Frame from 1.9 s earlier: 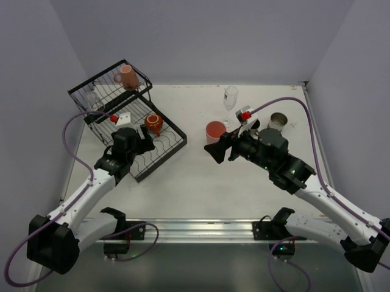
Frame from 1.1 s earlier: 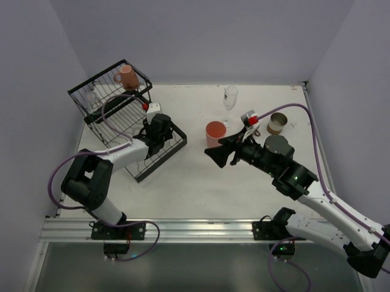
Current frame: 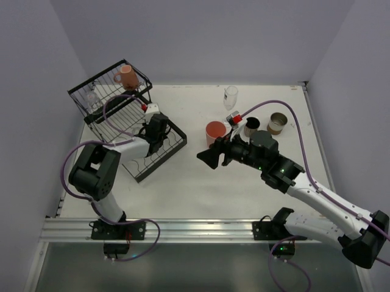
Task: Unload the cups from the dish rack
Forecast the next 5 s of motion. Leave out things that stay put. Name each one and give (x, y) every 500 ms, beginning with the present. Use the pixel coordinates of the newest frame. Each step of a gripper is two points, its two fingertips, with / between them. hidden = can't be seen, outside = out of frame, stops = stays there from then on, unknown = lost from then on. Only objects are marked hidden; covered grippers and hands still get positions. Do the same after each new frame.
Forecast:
round dark orange mug: hidden (152, 121) (164, 121) (177, 123) (185, 128) (192, 131) (201, 140) (227, 145) (249, 153) (244, 151) (240, 152)
robot's left gripper: (155, 132)/(158, 131) (150, 127)/(153, 127) (161, 125)/(164, 125) (168, 128)/(169, 128) (172, 135)/(172, 135) (179, 141)/(179, 141) (187, 147)/(187, 152) (158, 131)/(174, 136) (129, 134)/(153, 138) (119, 137)/(144, 139) (115, 131)/(141, 132)
robot's right gripper: (198, 154)/(209, 146) (195, 153)/(205, 146) (192, 148)/(201, 145) (186, 147)/(189, 146) (185, 141)/(188, 137) (188, 138)/(189, 134) (193, 143)/(193, 142) (215, 138)/(216, 138) (238, 150)/(239, 150) (235, 149)/(236, 149) (228, 148)/(237, 149)

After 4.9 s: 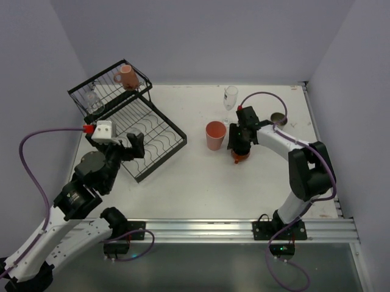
robot's left gripper: (116, 133)/(142, 134) (110, 102)/(139, 98) (110, 77)/(133, 71) (111, 71)/(133, 64) (117, 69)/(136, 65) (115, 69)/(136, 65) (116, 70)/(133, 67) (118, 69)/(132, 67) (116, 77)/(129, 75) (110, 86)/(124, 82) (108, 87)/(127, 83)
robot's right gripper: (228, 148)/(237, 149) (228, 135)/(244, 138) (228, 149)/(241, 150) (224, 149)/(235, 148) (223, 149)/(235, 149) (221, 151)/(232, 151) (220, 151)/(231, 151) stops

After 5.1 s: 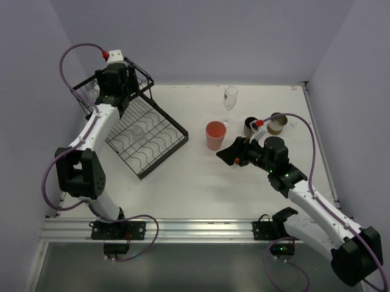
salmon pink mug: hidden hidden (124, 78) (124, 78) (124, 78) (121, 74) (122, 69) (142, 82) (166, 108) (175, 121) (184, 130)
robot's left gripper: (108, 86)/(128, 82) (111, 80)/(131, 77) (110, 63)/(133, 60) (112, 68)/(134, 66) (112, 71)/(127, 69) (107, 64)/(123, 62) (102, 54)/(118, 50) (137, 77)/(146, 74) (165, 101)/(168, 101) (174, 108)/(177, 109) (169, 110)/(176, 112)
robot's right gripper: (217, 153)/(228, 151) (216, 154)/(227, 153) (215, 155)/(226, 154) (215, 155)/(226, 154) (215, 156)/(226, 154) (214, 156)/(225, 155) (211, 149)/(220, 147) (200, 131)/(202, 129) (182, 125)/(184, 121) (177, 127)/(178, 126) (180, 130)/(180, 130)

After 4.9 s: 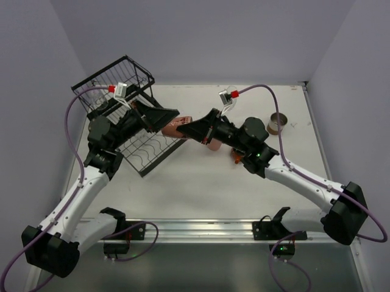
salmon pink mug: (177, 127) (207, 138) (232, 142) (256, 144) (271, 145) stops
robot's left gripper: (172, 110)/(177, 111) (148, 108)/(163, 115) (136, 134)/(156, 144) (136, 137)/(156, 146) (138, 137)/(158, 146) (138, 137)/(158, 145) (130, 114)/(154, 116) (139, 126)/(158, 123) (134, 135)/(152, 129) (130, 132)/(147, 126) (132, 126)/(144, 122)
robot's right gripper: (178, 127)/(178, 127) (199, 138)/(200, 138) (260, 142)/(261, 142) (268, 142)/(269, 142) (264, 140)/(265, 140) (260, 130)/(275, 137) (261, 126)/(276, 133) (238, 144)/(249, 146) (233, 145)/(243, 145) (229, 148)/(239, 147) (228, 150)/(237, 148)

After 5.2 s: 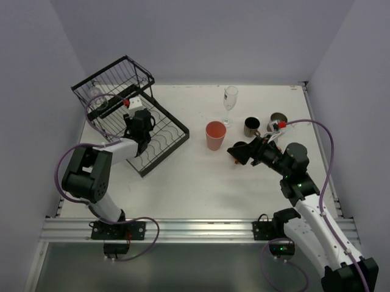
clear glass tumbler: hidden hidden (158, 132) (172, 144) (177, 146) (193, 154) (208, 162) (219, 167) stops
robot's left gripper: (134, 124)/(144, 121) (134, 120)/(145, 116) (152, 123)/(159, 121) (168, 133)/(170, 132) (171, 135)/(173, 135) (147, 120)/(162, 120) (123, 127)/(145, 125) (114, 117)/(138, 114) (110, 98)/(136, 94) (86, 82)/(107, 73) (82, 90)/(99, 83)
robot's right gripper: (229, 149)/(238, 147) (224, 151)/(232, 148) (198, 157)/(203, 154) (182, 149)/(187, 146) (179, 146)/(179, 146) (194, 154)/(194, 154) (213, 172)/(213, 172) (213, 170)/(213, 170) (203, 166)/(216, 161) stops

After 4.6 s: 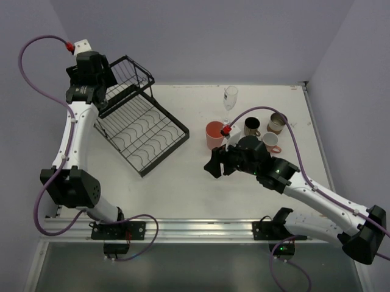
clear glass tumbler: (97, 97) (97, 97) (99, 96) (107, 82) (133, 99) (157, 128) (164, 135) (168, 136) (174, 135) (185, 142) (206, 156)
robot's left gripper: (86, 86)/(106, 78) (83, 91)/(100, 84) (91, 91)/(102, 86) (94, 80)/(106, 74) (121, 87)/(129, 87) (151, 119)/(151, 122) (156, 122)/(156, 125) (157, 121)/(157, 123) (167, 125)/(167, 128) (155, 115)/(167, 120) (139, 134)/(159, 140)
robot's right gripper: (205, 167)/(216, 160) (205, 165)/(215, 158) (204, 165)/(215, 158) (202, 161)/(213, 155) (193, 147)/(196, 141) (173, 144)/(176, 140) (170, 142)/(173, 137) (184, 152)/(185, 145) (173, 140)/(173, 139) (183, 146)/(183, 146) (212, 164)/(212, 164)

